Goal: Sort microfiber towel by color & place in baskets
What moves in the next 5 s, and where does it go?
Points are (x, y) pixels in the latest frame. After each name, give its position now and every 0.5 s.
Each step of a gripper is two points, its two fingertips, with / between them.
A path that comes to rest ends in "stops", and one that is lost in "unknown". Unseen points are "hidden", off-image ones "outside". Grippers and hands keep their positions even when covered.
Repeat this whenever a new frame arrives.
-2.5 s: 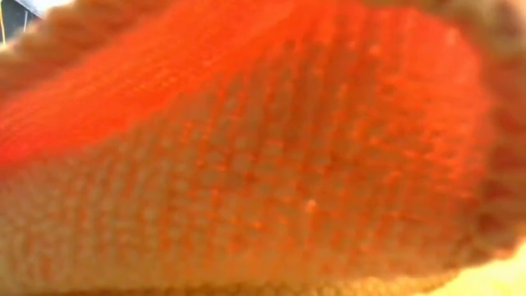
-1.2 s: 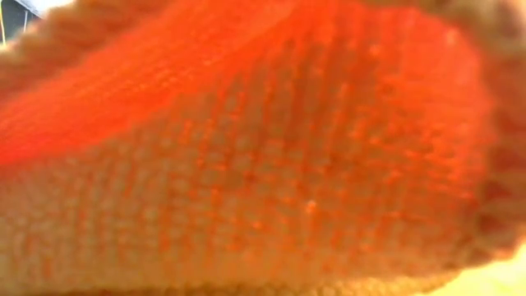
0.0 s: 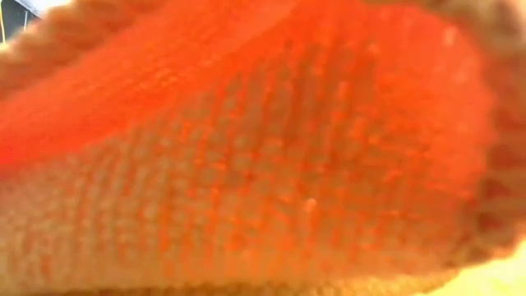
orange microfiber towel: (263, 144) (265, 146) (268, 148) (286, 124) (305, 99) (314, 92) (314, 125) (307, 118) (293, 122) (287, 138) (289, 148)
left gripper: outside outside outside outside outside (170, 37)/(168, 18) (171, 50)/(175, 33) (177, 68)/(182, 53) (177, 72)/(185, 56) stops
right gripper: outside outside outside outside outside (302, 41)/(307, 42) (333, 83)/(338, 83) (326, 76)/(332, 76) (303, 83)/(309, 83) (298, 122)/(304, 122) (309, 145)/(314, 145)

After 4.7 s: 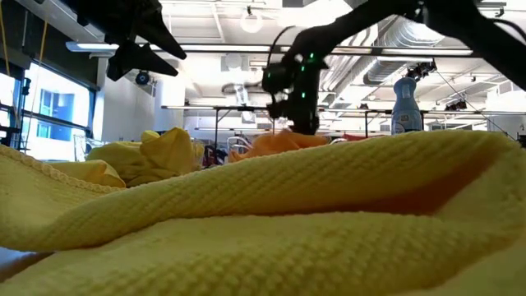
yellow microfiber towel: (82, 178) (82, 178) (82, 178) (82, 178) (82, 178) (82, 178) (82, 178) (82, 178) (82, 178) (82, 178) (117, 139)
left gripper: (178, 74)/(186, 58) (177, 75)/(186, 58) (177, 75)/(185, 58) (177, 76)/(185, 59) (176, 76)/(184, 61) (175, 77)/(183, 62) (169, 84)/(177, 71) (155, 99)/(162, 90) (84, 154)/(90, 152) (58, 183)/(64, 183) (96, 132)/(102, 132)
right gripper: (301, 146)/(307, 146) (314, 144)/(319, 144) (319, 144)/(324, 144) (321, 140)/(326, 140) (307, 143)/(314, 143) (295, 151)/(302, 151) (302, 135)/(311, 136) (323, 86)/(334, 90) (380, 63)/(396, 75) (419, 74)/(432, 82) (442, 84)/(448, 89)

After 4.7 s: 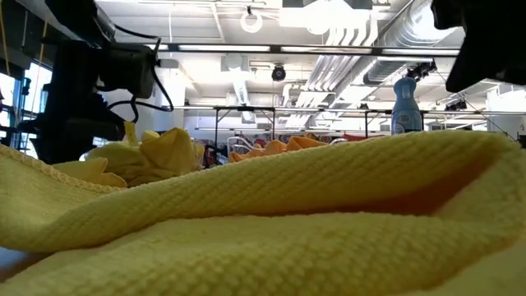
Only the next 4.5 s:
yellow microfiber towel: (82, 178) (141, 113) (162, 80) (135, 110) (128, 140) (130, 142) (130, 145) stops
left gripper: (56, 183)/(62, 183) (122, 98)/(128, 98) (152, 58)/(157, 57) (137, 97)/(143, 97) (137, 128)/(144, 128) (133, 115)/(144, 116) (128, 137)/(141, 138) (123, 151)/(136, 152) (129, 142)/(142, 143) (134, 146)/(147, 146)
right gripper: (447, 87)/(454, 92) (439, 82)/(444, 86) (432, 81)/(436, 85) (427, 83)/(431, 87) (422, 84)/(427, 89) (422, 90)/(427, 95) stops

